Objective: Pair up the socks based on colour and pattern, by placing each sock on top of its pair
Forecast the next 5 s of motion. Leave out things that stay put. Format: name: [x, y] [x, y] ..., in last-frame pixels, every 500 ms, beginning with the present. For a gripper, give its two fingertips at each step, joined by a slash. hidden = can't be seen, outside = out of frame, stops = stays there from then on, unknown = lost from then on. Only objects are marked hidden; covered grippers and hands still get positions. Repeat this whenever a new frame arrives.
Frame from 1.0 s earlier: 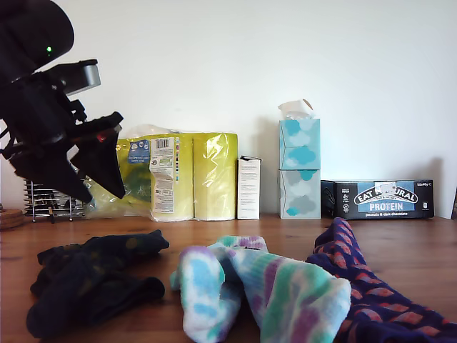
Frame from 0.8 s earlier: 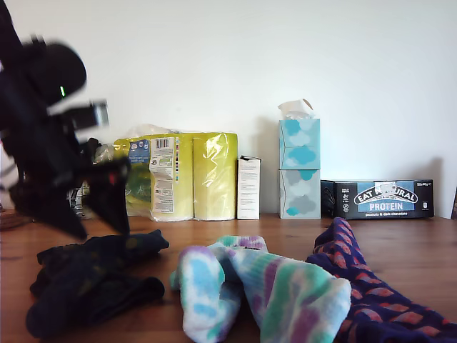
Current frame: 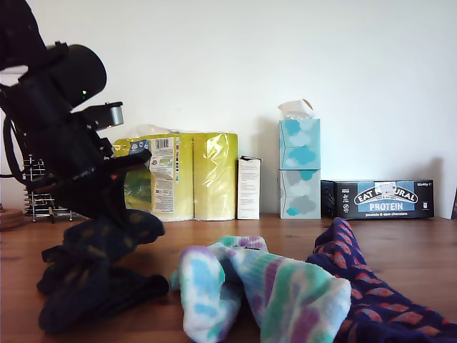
dark sock with yellow dots: [94, 262] [83, 263] [76, 266] [70, 267] [71, 268] [78, 268] [104, 284] [94, 293] [89, 290] stops
dark sock with yellow dots: [105, 286] [106, 285] [107, 284] [109, 284] [109, 284] [113, 282] [138, 291] [131, 303] [127, 305] stops
pastel tie-dye socks: [258, 290] [258, 290] [258, 290] [258, 290] [258, 290] [258, 290] [292, 291] [302, 292] stops
black robot gripper: [117, 227]/[126, 225] [101, 210]/[117, 210] [89, 192]/[113, 194] [75, 175]/[105, 177] [62, 226]/[80, 222] [79, 272]/[89, 266] [118, 285]/[127, 281] [102, 307]/[114, 303] [120, 219]/[128, 215] [89, 97]/[96, 93] outside

